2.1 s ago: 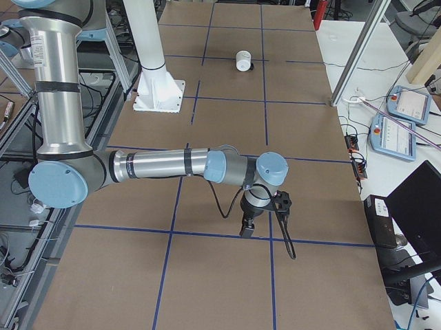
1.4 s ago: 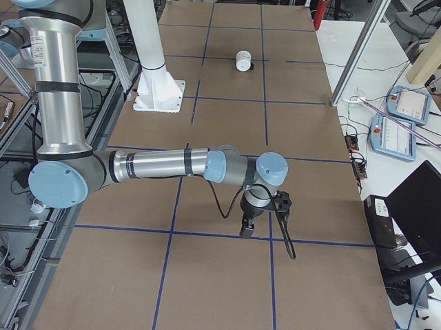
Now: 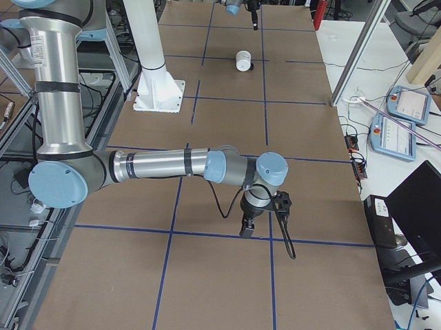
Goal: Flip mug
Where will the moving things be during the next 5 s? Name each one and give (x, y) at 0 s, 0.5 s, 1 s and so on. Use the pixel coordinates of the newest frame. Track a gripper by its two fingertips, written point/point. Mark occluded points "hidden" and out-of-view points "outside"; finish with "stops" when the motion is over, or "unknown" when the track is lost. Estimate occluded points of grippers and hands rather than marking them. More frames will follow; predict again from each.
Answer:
right gripper: (256, 30)/(256, 27) (252, 40)/(252, 37) (249, 49)/(249, 46) (247, 53)/(247, 50) (246, 54)/(246, 51) stops

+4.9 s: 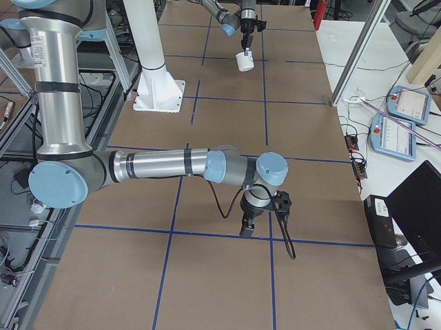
white mug with black handle: (245, 61) (250, 64) (252, 69) (252, 77) (251, 82) (250, 83) (246, 86) (243, 89) (241, 91) stops
right gripper: (246, 56)/(246, 54) (251, 59)/(251, 57) (251, 66)/(251, 64) (247, 77)/(247, 74) (245, 83)/(245, 80) (243, 85)/(243, 82) (240, 88)/(240, 85) (237, 90)/(237, 88) (235, 89)/(235, 86) (236, 81)/(236, 78) (237, 72)/(238, 70)

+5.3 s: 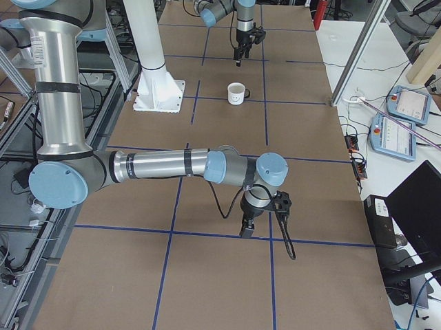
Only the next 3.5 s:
right gripper: (238, 67)/(238, 64) (251, 44)/(251, 41) (264, 21)/(264, 19) outside outside outside outside outside

